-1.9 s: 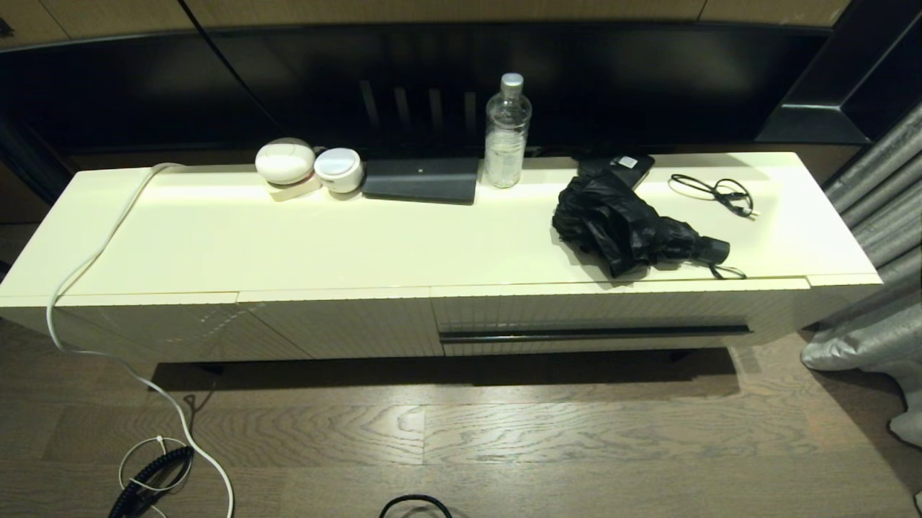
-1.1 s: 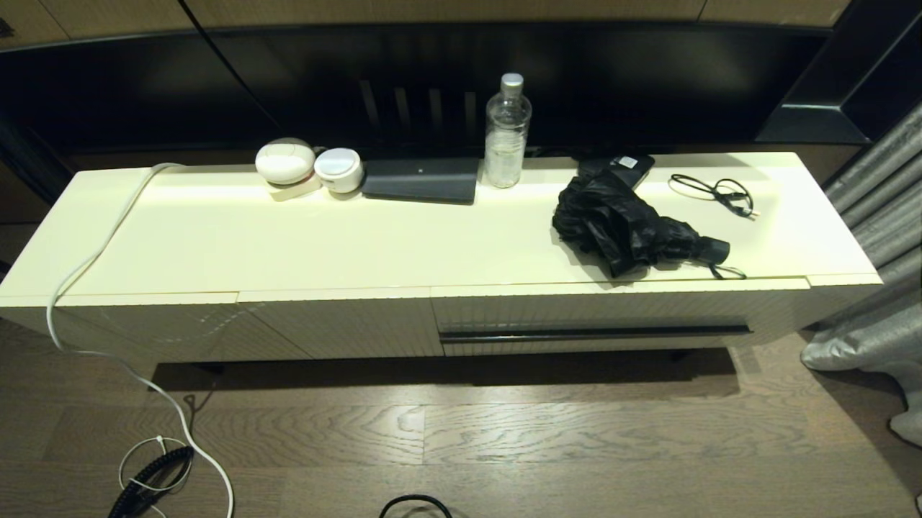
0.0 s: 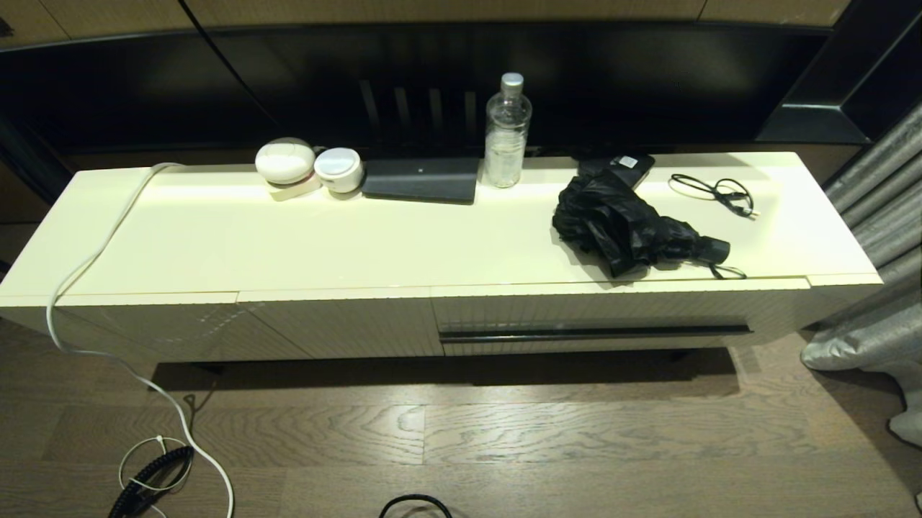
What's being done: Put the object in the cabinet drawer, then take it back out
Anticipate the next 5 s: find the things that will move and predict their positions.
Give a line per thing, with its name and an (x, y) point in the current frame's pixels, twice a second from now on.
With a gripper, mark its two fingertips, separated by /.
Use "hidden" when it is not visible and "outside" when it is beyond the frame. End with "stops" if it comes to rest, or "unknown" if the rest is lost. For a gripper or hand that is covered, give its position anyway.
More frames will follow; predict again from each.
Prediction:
robot's right gripper: outside (907, 355)/(907, 352) (803, 408)/(803, 406) (722, 400)/(722, 399) (677, 406)/(677, 405) (657, 432)/(656, 394) (649, 428)/(648, 373) (641, 421)/(644, 362) (635, 420)/(638, 360) (626, 411)/(630, 352) (620, 400)/(625, 343)

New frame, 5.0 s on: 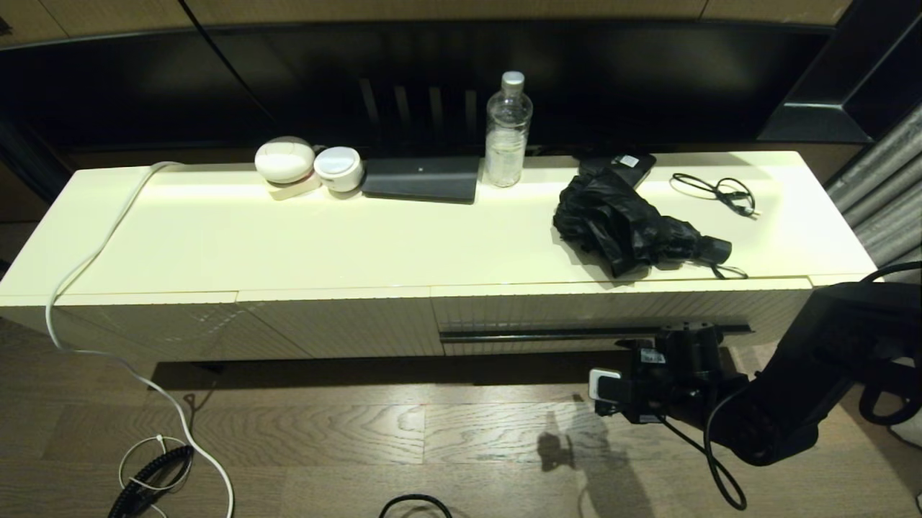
cream drawer with black handle: (609, 311) (609, 311) (609, 311) (609, 311) (609, 311) (609, 311) (609, 312) (611, 317) (615, 329) (621, 341) (622, 345)
robot's right gripper: (620, 400)/(625, 343) (617, 394)/(623, 339) (613, 386)/(620, 332) (608, 376)/(617, 324) (611, 384)/(619, 332) (610, 391)/(618, 339) (612, 404)/(619, 351) (618, 423)/(623, 368) (628, 453)/(632, 393) (648, 486)/(649, 420) (663, 483)/(668, 409)

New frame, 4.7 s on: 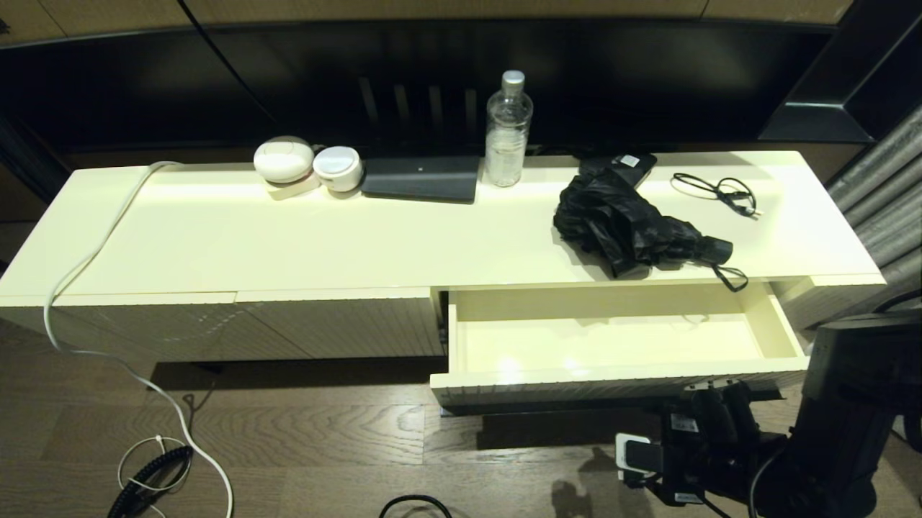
cream drawer with black handle: (622, 345) (622, 345) (622, 345) (622, 345) (622, 345) (622, 346) (623, 349) (624, 352) (627, 359) stops
robot's right gripper: (655, 491)/(655, 422) (673, 475)/(679, 406) (745, 392)/(747, 380) (728, 333)/(729, 331) (673, 338)/(673, 336) (655, 348)/(655, 346) (666, 369)/(666, 368) (671, 396)/(671, 395) (677, 419)/(677, 418) (682, 432)/(681, 431) (695, 381)/(695, 379)

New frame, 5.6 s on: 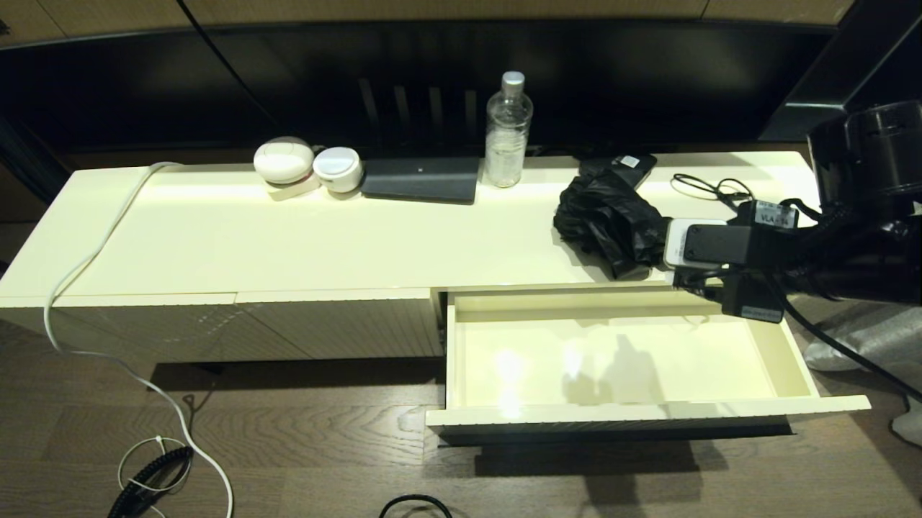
black folded umbrella: (632, 227) (632, 227) (632, 227) (633, 226) (634, 223) (637, 218) (646, 217) (652, 251) (652, 307) (636, 331) (615, 338)
robot's right gripper: (696, 293)/(705, 245) (654, 253)/(672, 192) (637, 247)/(656, 183) (638, 243)/(659, 181) (637, 238)/(655, 186) (649, 221)/(651, 215) (663, 217)/(664, 216) (678, 244)/(679, 242) (683, 316)/(684, 315) (650, 333)/(650, 331) (626, 335)/(627, 334)

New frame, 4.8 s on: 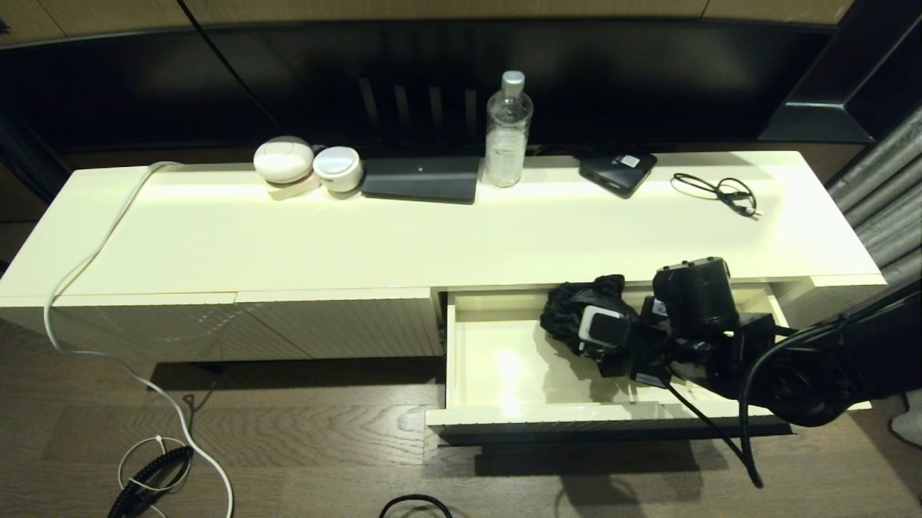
black folded umbrella: (619, 332) (608, 346) (606, 348) (606, 348) (606, 348) (606, 348) (606, 348) (606, 346) (603, 337) (600, 325) (597, 308)
cream drawer with black handle: (628, 364) (628, 364) (628, 364) (628, 364) (628, 364) (628, 364) (628, 364) (628, 363) (625, 355) (621, 346) (618, 335)
robot's right gripper: (633, 334)/(633, 333) (621, 353)/(628, 328) (646, 332)/(665, 277) (745, 411)/(749, 374) (759, 475)/(759, 473) (734, 490)/(734, 488) (707, 479)/(707, 477) (676, 442)/(676, 440) (659, 421)/(660, 419) (645, 394)/(645, 393) (639, 366)/(640, 365)

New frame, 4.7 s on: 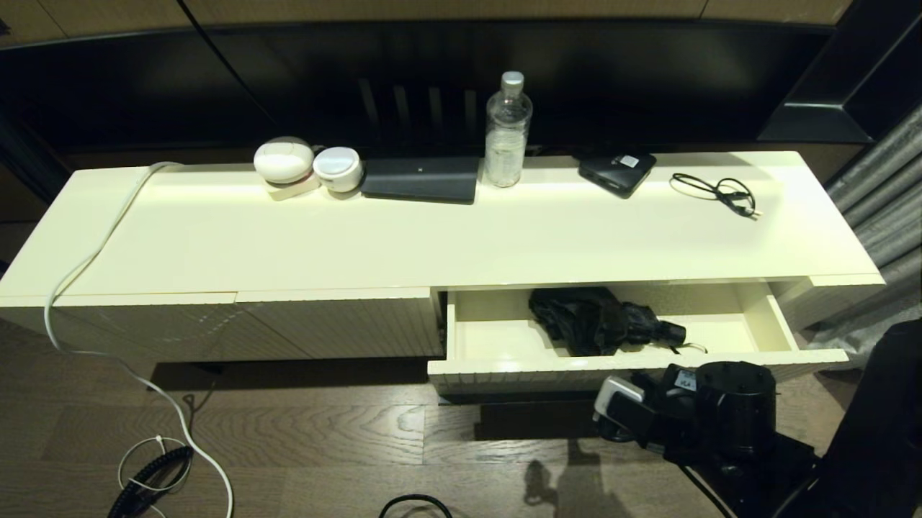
black folded umbrella: (598, 318) (595, 299) hidden hidden hidden hidden hidden hidden hidden hidden hidden
cream drawer with black handle: (619, 341) (616, 329) (613, 321) (610, 314) stops
robot's right gripper: (640, 381)/(641, 380) (637, 352)/(637, 351) (631, 321)/(632, 320) (627, 308)/(628, 307) (640, 313)/(641, 312) (691, 342)/(692, 341) (750, 428)/(751, 427) (782, 491)/(782, 489) (718, 449)/(718, 447) (649, 453)/(654, 426) (635, 480)/(643, 422)

